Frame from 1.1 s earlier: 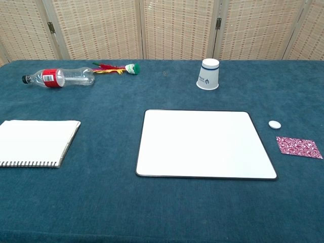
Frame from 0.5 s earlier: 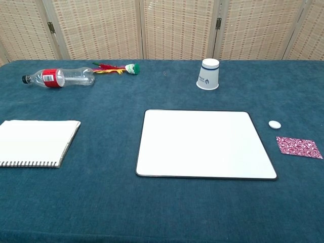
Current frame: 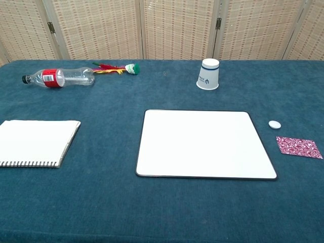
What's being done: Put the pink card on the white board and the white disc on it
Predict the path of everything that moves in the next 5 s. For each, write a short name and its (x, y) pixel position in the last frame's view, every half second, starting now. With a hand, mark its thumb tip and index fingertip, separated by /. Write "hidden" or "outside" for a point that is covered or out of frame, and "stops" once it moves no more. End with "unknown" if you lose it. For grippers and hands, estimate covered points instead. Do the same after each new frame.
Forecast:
pink patterned card: (299, 147) (299, 147) (299, 147) (299, 147) (299, 147) (299, 147) (298, 147) (292, 141) (275, 123) (243, 127) (235, 136)
right robot hand: outside outside outside (323, 153)/(317, 122) (323, 158)/(307, 129) (314, 158)/(298, 133) (308, 159)/(296, 137) (303, 152)/(292, 132) (288, 133)/(278, 116) (254, 134)/(243, 114) (253, 138)/(236, 103)

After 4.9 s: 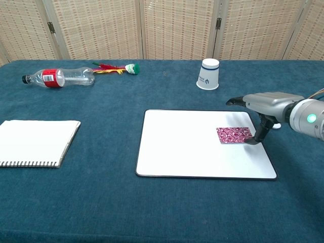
small white disc: (274, 125) (274, 125) (274, 125) (274, 125) (274, 125) (275, 125) (272, 120) (255, 123) (238, 130) stops
right robot hand: (245, 141)/(227, 104) (282, 126)/(269, 102) (289, 126)/(278, 110) (282, 130)/(272, 114) (279, 130)/(272, 119) (276, 131)/(271, 120) (272, 126)/(268, 115) (255, 128)/(251, 118) (240, 135)/(234, 125) (255, 125)/(238, 85) outside

